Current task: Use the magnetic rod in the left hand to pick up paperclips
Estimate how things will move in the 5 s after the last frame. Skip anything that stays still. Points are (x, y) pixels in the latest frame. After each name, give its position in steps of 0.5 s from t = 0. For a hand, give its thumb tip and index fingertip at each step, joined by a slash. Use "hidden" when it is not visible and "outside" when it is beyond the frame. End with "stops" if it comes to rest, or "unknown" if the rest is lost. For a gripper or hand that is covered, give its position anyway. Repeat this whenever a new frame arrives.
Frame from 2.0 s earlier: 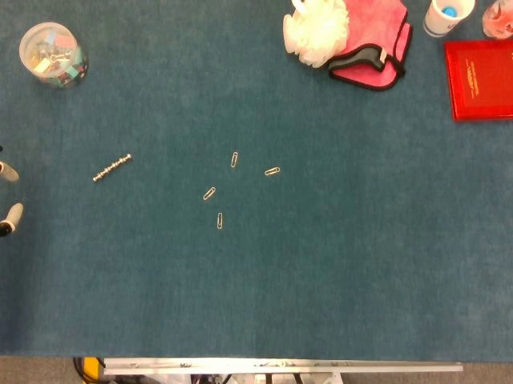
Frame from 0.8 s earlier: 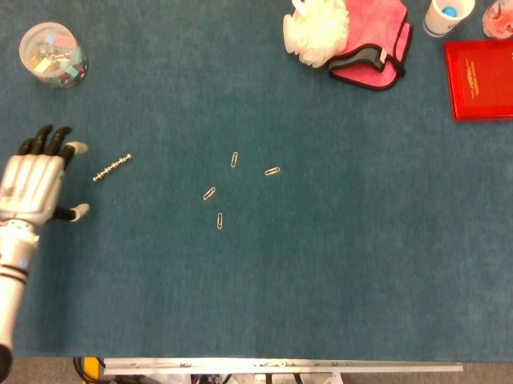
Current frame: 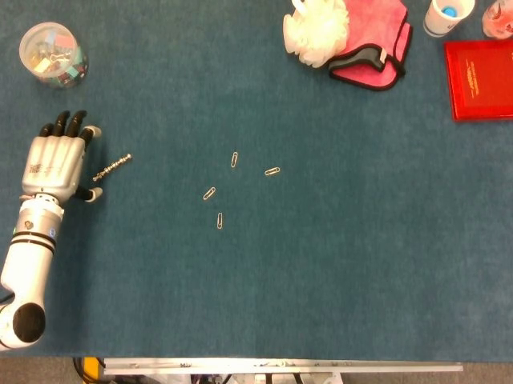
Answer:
left robot hand: (101, 190)/(100, 134) (100, 188)/(98, 133) (97, 185)/(93, 130) (91, 177)/(85, 121) (87, 167)/(80, 112) (99, 167)/(95, 110) (110, 178)/(110, 121) (107, 175)/(104, 120) (100, 165)/(94, 111) (107, 174)/(104, 126) (104, 177)/(99, 148)

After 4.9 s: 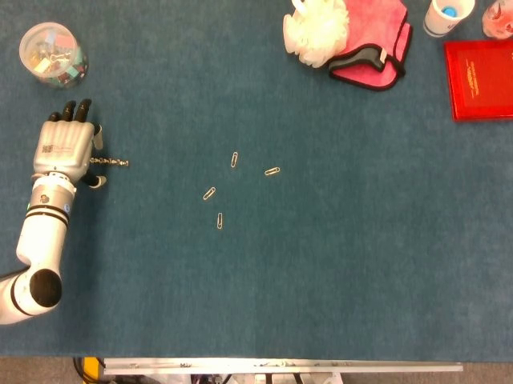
silver beaded magnetic rod: (107, 162) (107, 162) (107, 162) (108, 161) (109, 159) (116, 159) (125, 165) (148, 178) (172, 191) (186, 192) (194, 197)
left robot hand: (104, 178)/(99, 147) (103, 171)/(100, 151) (101, 166)/(99, 155) (99, 164)/(98, 157) (100, 164)/(98, 158) (107, 164)/(104, 158) (118, 168)/(116, 162) (142, 181)/(140, 174) (166, 195)/(166, 187) (182, 196)/(182, 189) (191, 201)/(191, 193)

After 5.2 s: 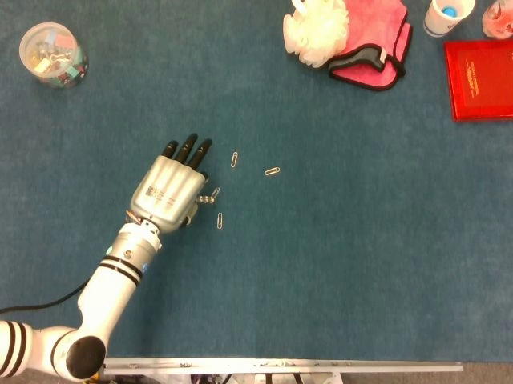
silver beaded magnetic rod: (198, 199) (207, 222) (206, 222) (205, 200) (209, 178) (214, 168) (213, 166) (188, 175) (146, 196) (124, 210) (123, 210)
metal paperclip: (215, 194) (224, 218) (222, 218) (223, 195) (226, 172) (232, 163) (231, 161) (205, 167) (166, 190) (152, 206) (151, 206)
metal paperclip: (220, 221) (220, 221) (219, 219) (219, 196) (222, 173) (228, 164) (226, 162) (201, 169) (161, 189) (145, 203) (144, 202)
metal paperclip: (234, 159) (234, 159) (234, 159) (234, 159) (234, 159) (234, 160) (231, 159) (206, 165) (168, 189) (153, 206) (152, 206)
left robot hand: (195, 203)/(195, 195) (203, 226)/(204, 218) (203, 227)/(203, 219) (204, 204)/(203, 197) (208, 182)/(206, 174) (213, 173)/(212, 165) (211, 170)/(210, 162) (188, 179)/(186, 171) (149, 196)/(148, 185) (111, 205)/(112, 187) (86, 207)/(88, 182)

